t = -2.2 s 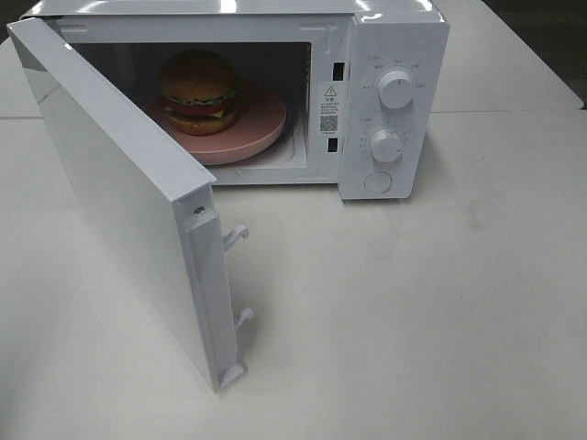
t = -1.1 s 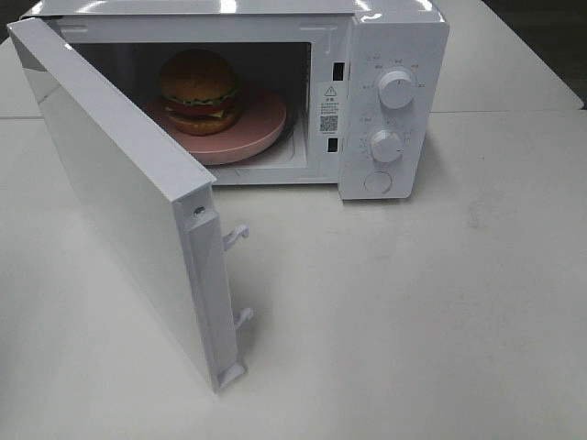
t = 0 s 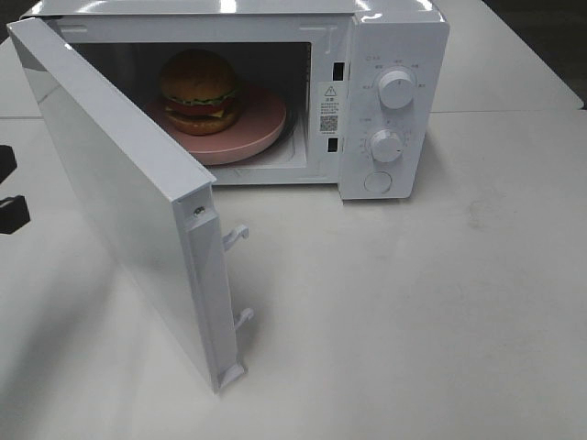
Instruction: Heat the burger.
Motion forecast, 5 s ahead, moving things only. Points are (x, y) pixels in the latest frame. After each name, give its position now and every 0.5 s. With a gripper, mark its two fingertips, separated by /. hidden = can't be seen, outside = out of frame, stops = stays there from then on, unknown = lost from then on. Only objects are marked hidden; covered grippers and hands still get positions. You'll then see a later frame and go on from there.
white microwave door: (130, 194) (150, 181) (175, 159) (191, 137) (194, 123) (194, 115) stops
left gripper: (11, 153)/(15, 162) (80, 148)/(83, 156) (143, 137)/(146, 145) (183, 117)/(186, 124) (215, 104)/(219, 110) (248, 100)/(252, 106) (274, 102)/(278, 108) (264, 108)/(269, 114) (275, 143)/(281, 149) (231, 227)/(238, 232) (121, 210)/(128, 213)

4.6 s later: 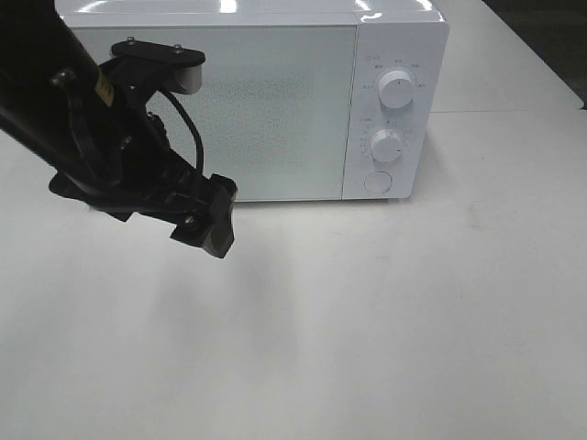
left gripper: (218, 246)/(226, 250) (97, 201)/(104, 203) outside outside outside outside outside outside outside outside outside

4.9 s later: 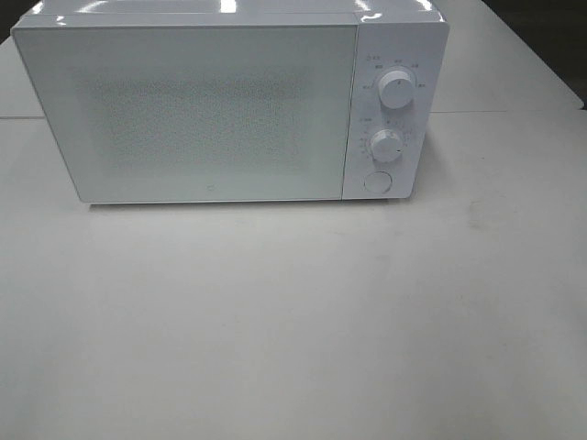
right gripper: outside (563, 159)/(567, 149) (507, 176)/(512, 167) (437, 196)/(444, 189) (401, 194)/(426, 190) (374, 195)/(420, 194) (367, 181)/(426, 181) (358, 160)/(420, 161) (349, 147)/(413, 148) (349, 143)/(414, 144) (354, 142)/(412, 144)

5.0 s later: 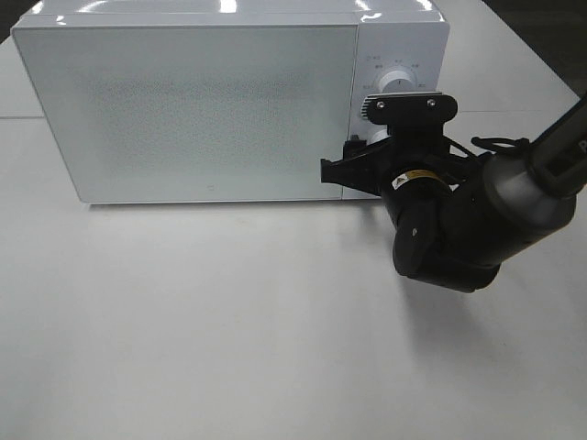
right gripper: (354, 142)/(412, 144) (369, 141)/(402, 145) (372, 137)/(399, 151) (375, 134)/(397, 157) (382, 132)/(389, 160) (388, 130)/(382, 162) (388, 130)/(382, 162) (388, 130)/(382, 163) (380, 120)/(378, 172) (370, 128)/(358, 179) (363, 158)/(340, 192)

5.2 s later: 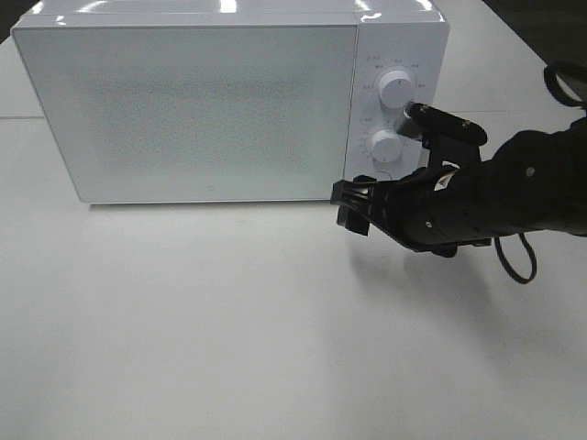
right gripper: (361, 181)/(349, 220) (389, 207)/(375, 248) (435, 236)/(428, 255) (538, 262)/(542, 282) outside outside outside outside outside outside outside

